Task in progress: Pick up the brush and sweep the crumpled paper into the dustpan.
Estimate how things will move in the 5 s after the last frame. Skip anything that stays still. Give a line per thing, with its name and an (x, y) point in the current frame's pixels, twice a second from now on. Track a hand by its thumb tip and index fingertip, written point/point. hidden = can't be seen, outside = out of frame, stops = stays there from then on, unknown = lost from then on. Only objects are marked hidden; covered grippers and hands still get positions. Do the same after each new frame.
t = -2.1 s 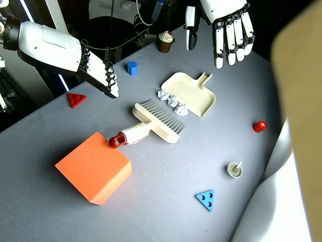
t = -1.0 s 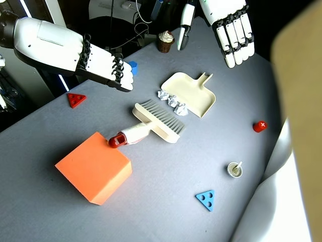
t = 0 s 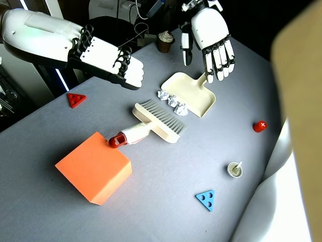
left robot hand: (110, 72)/(140, 67) (108, 73)/(141, 69) (107, 75)/(140, 70) (107, 75)/(139, 71) (106, 81)/(141, 76) (111, 96)/(145, 88) (112, 109)/(149, 96) (113, 121)/(153, 104) (116, 128)/(155, 112) (119, 132)/(157, 119) (123, 137)/(159, 127)
right robot hand: (187, 65)/(210, 82) (187, 69)/(210, 85) (188, 72)/(209, 87) (192, 76)/(206, 86) (195, 75)/(204, 82) (198, 76)/(207, 84) (198, 78)/(208, 87) stops

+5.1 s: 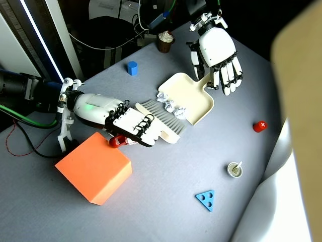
cream brush with red-tipped handle: (151, 125) (151, 125) (146, 124) (140, 123) (136, 119) (140, 110) (144, 102) (146, 103) (158, 105) (170, 90) (179, 81)
crumpled paper ball: (180, 113) (179, 112) (179, 112) (178, 112) (178, 112) (178, 112) (178, 112) (178, 112) (178, 111) hidden (181, 107)
orange cube: (94, 168) (94, 168) (92, 172) (90, 175) stops
left robot hand: (123, 138)/(160, 129) (125, 139)/(164, 130) (126, 142)/(156, 132) (126, 146)/(149, 135) (128, 147)/(146, 132) (135, 142)/(155, 124) (139, 134)/(164, 117) (140, 128)/(166, 115) (155, 126)/(179, 114) (170, 110)/(191, 97) (180, 100)/(200, 86)

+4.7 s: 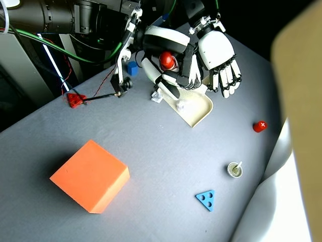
cream brush with red-tipped handle: (178, 79) (179, 84) (167, 99) (169, 96) (173, 89) (173, 88) (174, 83) (171, 86) (166, 90) (147, 91) (137, 97)
crumpled paper ball: (156, 97) (156, 97) hidden hidden hidden hidden hidden hidden hidden (169, 88) (167, 89)
crumpled paper ball: (182, 106) (181, 107) hidden hidden hidden hidden hidden hidden hidden (185, 93) (185, 94)
left robot hand: (178, 99)/(198, 85) (181, 103)/(201, 89) (167, 118)/(189, 106) (170, 113)/(191, 102) (174, 107)/(193, 95) (174, 108)/(193, 95) (176, 104)/(194, 91) (172, 107)/(191, 93) (167, 115)/(189, 100) (148, 116)/(169, 101) (133, 118)/(156, 104)
right robot hand: (198, 82)/(208, 89) (197, 83)/(207, 91) (197, 83)/(207, 91) (197, 83)/(207, 91) (197, 84)/(207, 91) (197, 84)/(206, 92) (197, 84)/(207, 92) (197, 84)/(207, 92) (197, 84)/(207, 92) (197, 84)/(207, 92) (194, 84)/(211, 97)

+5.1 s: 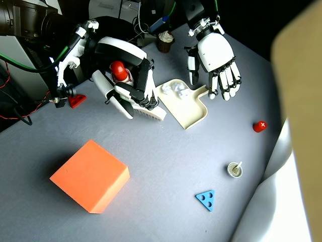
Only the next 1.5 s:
cream brush with red-tipped handle: (136, 97) (125, 105) (126, 117) (127, 123)
left robot hand: (131, 118)/(155, 104) (116, 126)/(140, 119) (114, 104)/(158, 102) (118, 100)/(158, 102)
right robot hand: (193, 84)/(211, 98) (192, 83)/(218, 103) (194, 78)/(223, 99) (192, 75)/(223, 96)

